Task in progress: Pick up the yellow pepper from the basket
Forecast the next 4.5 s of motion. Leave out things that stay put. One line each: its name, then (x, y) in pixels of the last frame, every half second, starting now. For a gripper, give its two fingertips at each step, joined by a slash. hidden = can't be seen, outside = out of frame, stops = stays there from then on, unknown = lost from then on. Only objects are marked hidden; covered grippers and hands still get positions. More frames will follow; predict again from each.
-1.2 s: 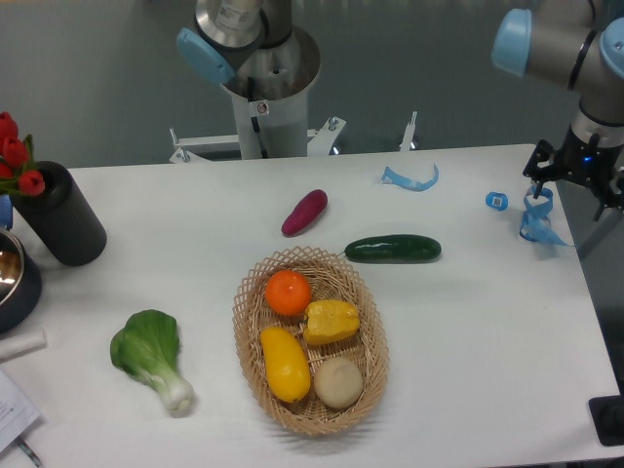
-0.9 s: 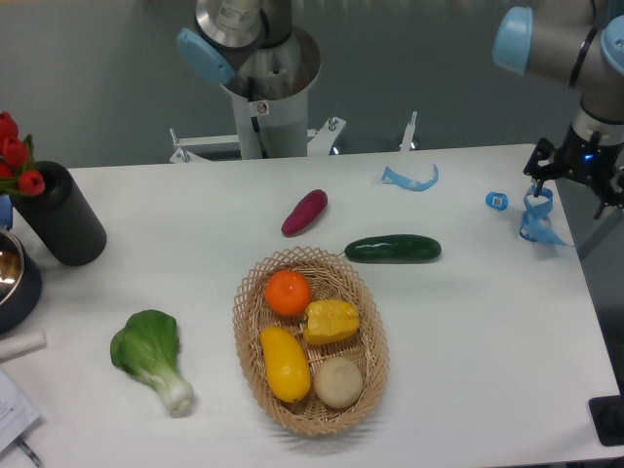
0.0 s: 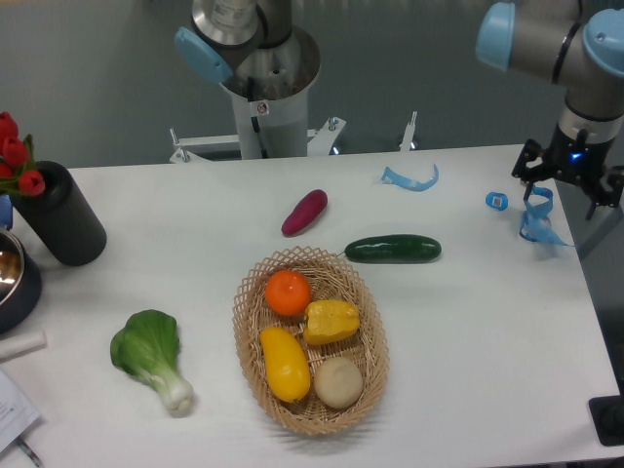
yellow bell pepper: (331, 322) (331, 322) (331, 322) (331, 322) (331, 322) (331, 322) (334, 325) (337, 329) (367, 339) (453, 322)
gripper: (589, 207)/(531, 190) (549, 245)/(490, 230) (482, 278)/(432, 252) (395, 313)/(356, 277) (367, 326)/(334, 286) (364, 331)/(332, 292) (357, 332)/(342, 313) (357, 325)/(349, 316) (385, 335)/(375, 327) (482, 307)/(470, 302)

